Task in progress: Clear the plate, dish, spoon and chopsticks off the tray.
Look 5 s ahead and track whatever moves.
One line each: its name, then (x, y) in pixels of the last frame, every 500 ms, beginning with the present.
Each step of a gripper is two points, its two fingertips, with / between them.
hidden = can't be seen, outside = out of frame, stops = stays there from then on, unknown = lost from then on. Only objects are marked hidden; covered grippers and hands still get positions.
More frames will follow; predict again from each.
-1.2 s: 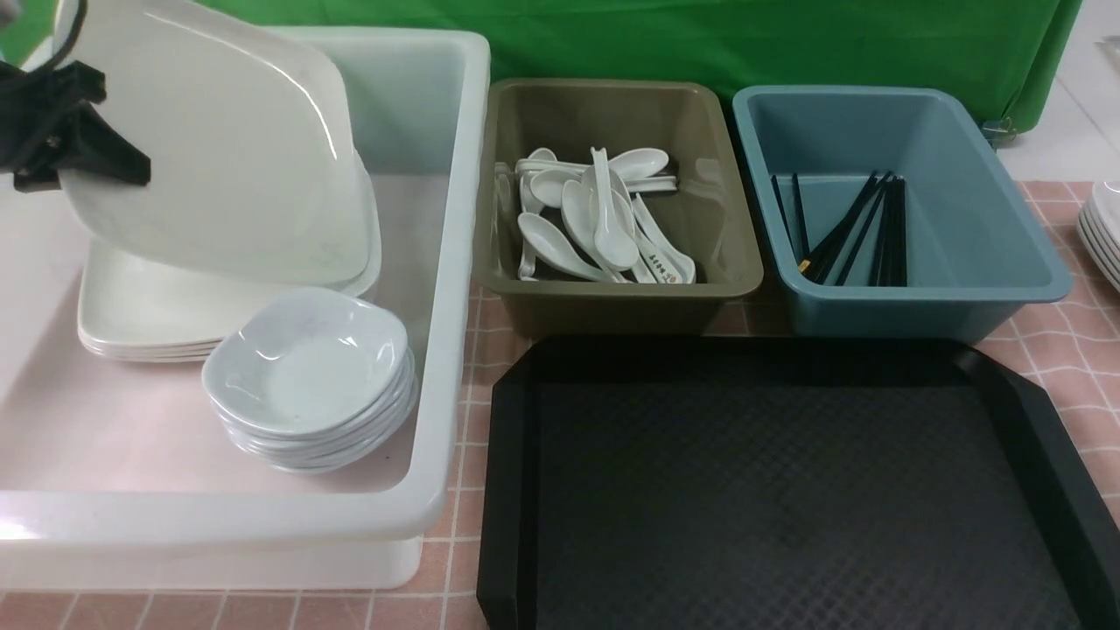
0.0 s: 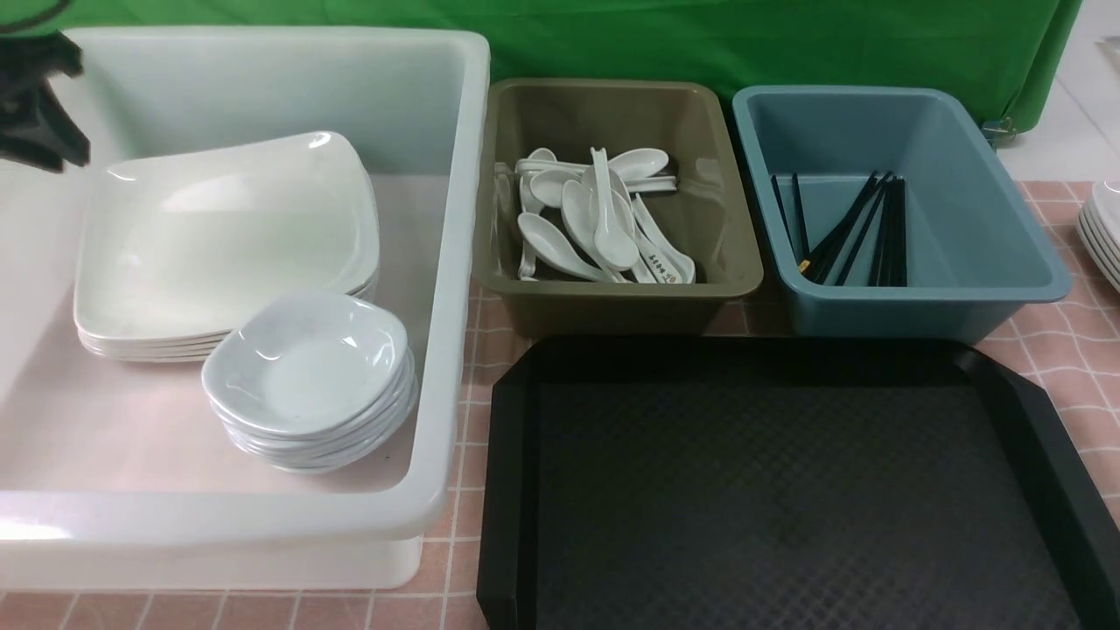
robot's left gripper: (79, 163)/(92, 159) (208, 158)/(208, 158) (287, 115)/(287, 115) (286, 116)/(286, 116) (286, 117)/(286, 117) (300, 123)/(300, 123) (267, 262)/(267, 262) (177, 377)/(177, 377) (88, 518)/(88, 518) (6, 535)/(7, 536) outside

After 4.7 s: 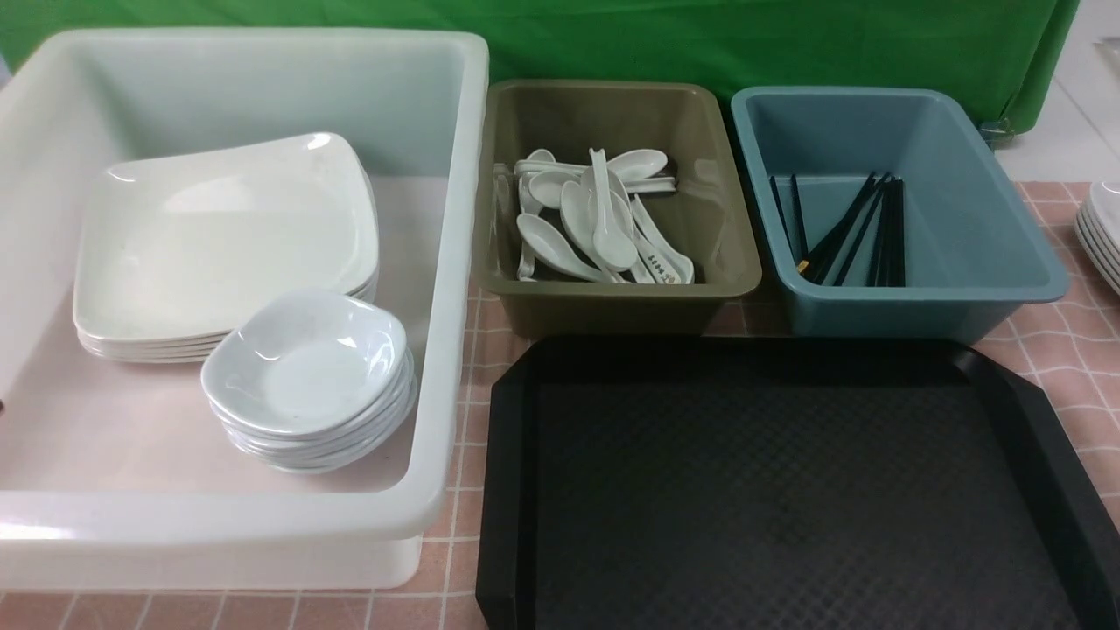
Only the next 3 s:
robot's left gripper: outside outside outside (16, 539)/(17, 539) (16, 553)/(17, 553) (25, 556)/(27, 556) (25, 556)/(27, 556)

